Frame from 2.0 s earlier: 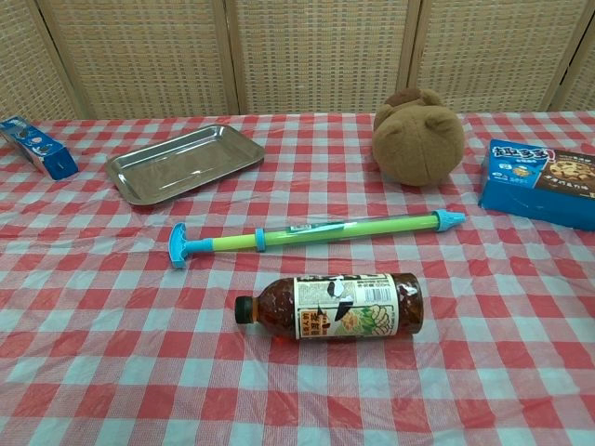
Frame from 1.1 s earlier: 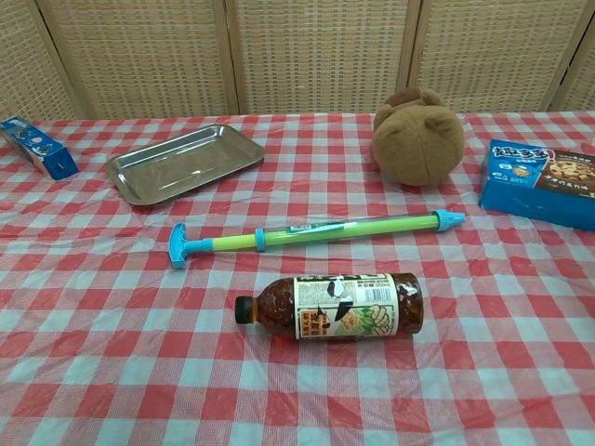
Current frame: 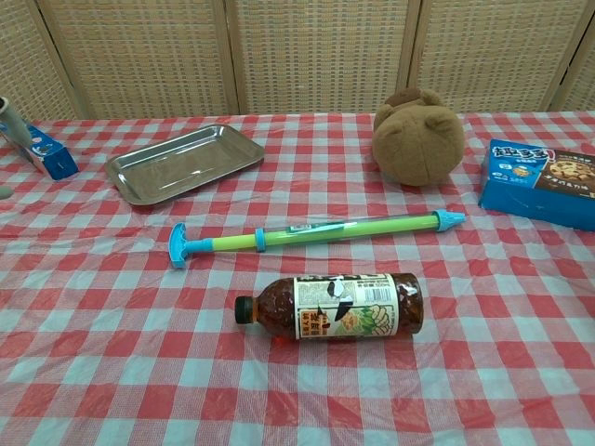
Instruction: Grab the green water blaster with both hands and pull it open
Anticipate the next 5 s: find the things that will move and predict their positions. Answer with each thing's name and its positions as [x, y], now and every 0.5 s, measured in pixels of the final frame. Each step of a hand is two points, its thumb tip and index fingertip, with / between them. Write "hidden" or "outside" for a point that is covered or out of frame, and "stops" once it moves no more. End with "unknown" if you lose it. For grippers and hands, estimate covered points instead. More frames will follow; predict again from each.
green water blaster: [316, 233] [316, 233] [316, 233] [316, 233] [316, 233] [316, 233] [318, 232] [314, 231] [286, 188] [240, 146] [225, 127]
left robot hand: [10, 192]/[29, 145] [107, 204]/[122, 166] [166, 219]/[176, 184] [192, 232]/[204, 202] [206, 245]/[216, 218] [213, 257]/[220, 232] [216, 258]/[224, 236] [206, 239]/[213, 216] [169, 195]/[175, 173] [120, 161]/[125, 138] [99, 143]/[105, 122]

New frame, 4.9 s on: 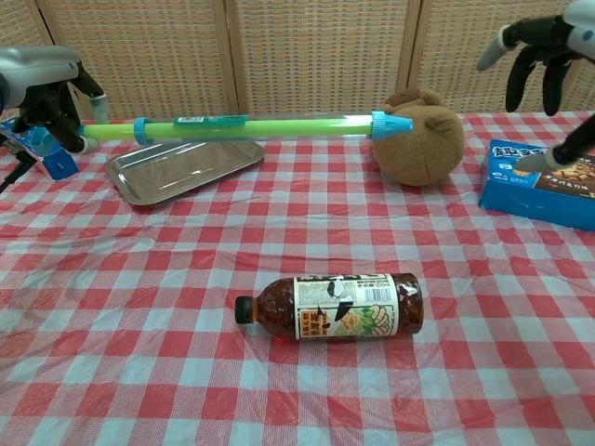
green water blaster: [221, 129] [240, 117] [260, 133] [268, 138] [272, 140] [276, 139] [272, 136] [276, 139] [279, 140] [281, 138] [285, 140]
left robot hand: [97, 145]/[102, 124] [110, 135]/[114, 113] [130, 149]/[135, 127] [135, 151]/[139, 130] [136, 147]/[140, 126] [138, 146]/[141, 125] [124, 144]/[128, 123] [101, 149]/[105, 129] [73, 153]/[76, 132] [54, 153]/[57, 131] [47, 154]/[50, 133]
right robot hand: [516, 165]/[480, 68] [458, 120]/[434, 46] [432, 151]/[409, 84] [418, 157]/[403, 98] [415, 165]/[410, 120] [413, 166]/[417, 130] [424, 162]/[428, 126] [463, 163]/[468, 128] [497, 159]/[503, 125] [515, 155]/[522, 121] [528, 158]/[535, 123]

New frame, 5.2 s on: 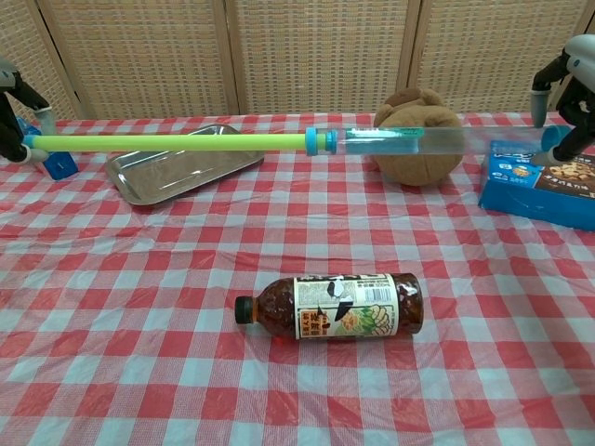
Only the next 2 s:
green water blaster: [286, 141] [307, 226] [309, 243] stops
left robot hand: [46, 155]/[50, 134] [48, 195]/[76, 148] [49, 203]/[83, 144] [15, 175]/[46, 81] outside
right robot hand: [532, 160]/[538, 125] [548, 194]/[525, 117] [554, 213]/[530, 118] [561, 211]/[534, 86] outside

